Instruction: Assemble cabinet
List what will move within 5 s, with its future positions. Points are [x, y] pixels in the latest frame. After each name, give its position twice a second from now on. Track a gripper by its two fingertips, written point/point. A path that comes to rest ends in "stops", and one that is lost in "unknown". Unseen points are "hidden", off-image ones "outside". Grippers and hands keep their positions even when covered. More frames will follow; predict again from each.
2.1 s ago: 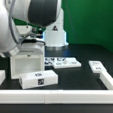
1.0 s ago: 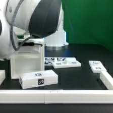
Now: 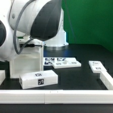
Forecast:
white cabinet body: [27, 57] [27, 57] [29, 54] [34, 45] [38, 40] [48, 43] [62, 48] [67, 53] [77, 62] [84, 67] [87, 73]
gripper: [1, 53]/[23, 52] [4, 53]/[20, 53] [11, 53]/[14, 53] [14, 45]/[15, 45] [21, 35]/[22, 35] [35, 39]/[36, 39] [40, 43]/[41, 43] [49, 51]/[50, 51] [55, 58]/[56, 58] [64, 65]/[65, 65] [70, 73]/[71, 73]

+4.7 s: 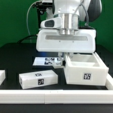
white cabinet body: [85, 68] [89, 76] [91, 81] stops
gripper: [65, 66]/[66, 66] [69, 78]/[70, 78] [70, 80]/[71, 80] [64, 77]/[75, 77] [65, 64]/[88, 64] [66, 63]/[90, 63] [79, 58]/[101, 57] [78, 59]/[100, 58] [86, 59]/[106, 60] [88, 57]/[98, 61] [93, 59]/[97, 63]

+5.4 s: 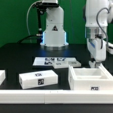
white cabinet door with handle: [97, 67] [97, 67] [93, 62] [91, 59] [89, 59] [93, 59] [96, 58] [98, 57] [95, 57] [90, 58] [86, 61]
gripper: [94, 62]/[98, 68] [95, 64]/[97, 66] [91, 59]/[91, 60] [89, 57]/[89, 57] [87, 57]/[87, 57] [92, 56]/[92, 57] [96, 57]/[97, 57] [96, 55]/[97, 55] [90, 54]/[90, 54] [89, 55]/[89, 55] [84, 58]/[84, 59]

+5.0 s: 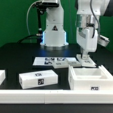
white cabinet door with handle: [86, 61] [88, 60] [90, 62] [90, 63] [91, 64] [95, 68] [97, 71] [98, 71] [98, 72] [97, 72] [97, 73]
gripper: [84, 58]/[84, 59] [86, 58]/[87, 58] [88, 59]/[88, 59] [88, 60]/[89, 61] [88, 61]/[88, 61] [94, 67]/[95, 68] [94, 67]/[95, 68] [95, 69]/[95, 69] [94, 67]/[96, 68] [87, 58]/[93, 61] [87, 59]/[94, 62]

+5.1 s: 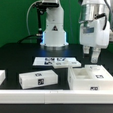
white cabinet door with handle: [67, 64] [67, 64] [67, 64] [67, 64] [67, 64] [67, 64] [67, 64] [67, 64] [67, 64] [65, 64] [73, 59]
gripper: [86, 59]/[93, 62] [76, 55]/[93, 57] [71, 55]/[92, 57] [58, 54]/[80, 55] [56, 58]/[77, 58] [59, 59]/[79, 58] [54, 61]/[72, 59] [54, 61]/[72, 61] [58, 61]/[73, 61] [64, 61]/[67, 61] [70, 58]/[71, 58]

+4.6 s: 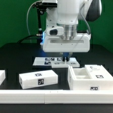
white cabinet door with handle: [65, 64] [75, 58] [74, 57] [73, 58] [75, 58] [76, 58] [75, 59] [72, 60] [73, 60] [76, 61] [75, 62]
gripper: [64, 61]/[67, 61] [74, 55]/[75, 55] [75, 53]/[76, 53] [76, 54]/[76, 54] [78, 54]/[78, 54] [77, 54]/[77, 53] [76, 55]/[76, 55] [74, 55]/[73, 55] [74, 56]/[74, 55] [77, 56]/[77, 56] [75, 58]/[75, 57]

